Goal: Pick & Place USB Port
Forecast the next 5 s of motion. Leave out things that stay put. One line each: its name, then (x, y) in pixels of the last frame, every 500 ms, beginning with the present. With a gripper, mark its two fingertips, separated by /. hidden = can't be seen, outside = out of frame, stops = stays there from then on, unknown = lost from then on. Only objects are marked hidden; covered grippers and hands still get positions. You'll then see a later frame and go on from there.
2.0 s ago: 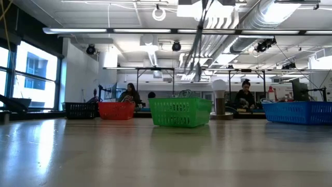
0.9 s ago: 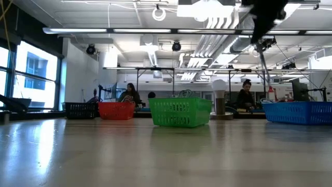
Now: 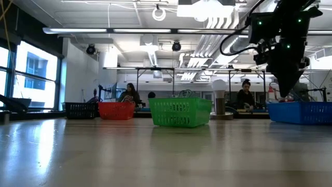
gray USB cable: (284, 98) (275, 100) stops
robot's left gripper: outside outside outside outside (139, 35)/(139, 36) (164, 57)/(165, 57) (123, 30)/(123, 30) (86, 17)/(86, 17) (75, 14)/(75, 14) (65, 33)/(65, 33) (79, 40)/(79, 40)
robot's right gripper: (284, 96)/(285, 95) (281, 96)/(285, 92) (267, 82)/(272, 79) (212, 20)/(212, 32) (189, 5)/(187, 15) (196, 11)/(195, 12) outside outside outside outside outside

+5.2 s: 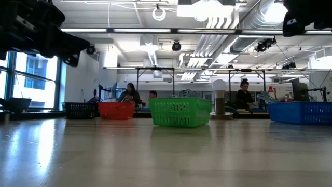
robot's left gripper: (87, 44)/(87, 44) (78, 30)/(78, 30) (73, 33)/(73, 33) (73, 29)/(73, 29) (74, 30)/(74, 30) (73, 36)/(73, 36) (73, 44)/(73, 44) (70, 47)/(70, 47) (60, 43)/(60, 43) stops
robot's right gripper: (286, 2)/(286, 2) outside outside (285, 5)/(285, 5) (276, 24)/(276, 24) (267, 33)/(267, 33) (263, 43)/(263, 43) (259, 46)/(259, 46) stops

